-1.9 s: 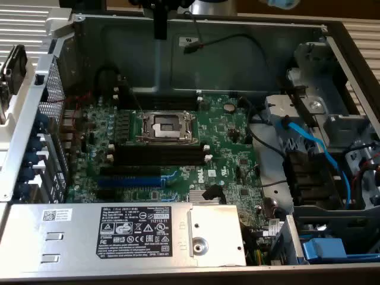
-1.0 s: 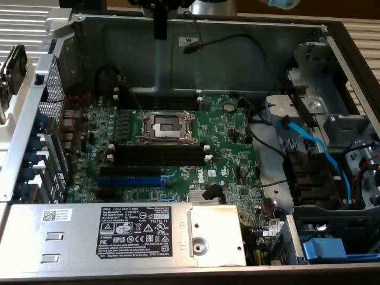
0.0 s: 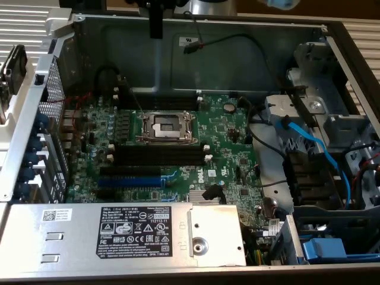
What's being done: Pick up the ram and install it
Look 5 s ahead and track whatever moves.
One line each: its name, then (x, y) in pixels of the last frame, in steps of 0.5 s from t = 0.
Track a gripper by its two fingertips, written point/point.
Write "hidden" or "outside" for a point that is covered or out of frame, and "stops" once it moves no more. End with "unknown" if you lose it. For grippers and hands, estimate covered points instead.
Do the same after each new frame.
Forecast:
black robot gripper: (156, 37)/(157, 27) (148, 36)/(150, 25) (141, 32)/(142, 22) (131, 29)/(133, 19) (118, 27)/(120, 17) (100, 26)/(103, 16) (87, 26)/(90, 16) (71, 24)/(75, 15) (49, 22)/(55, 13) (24, 20)/(30, 12) outside

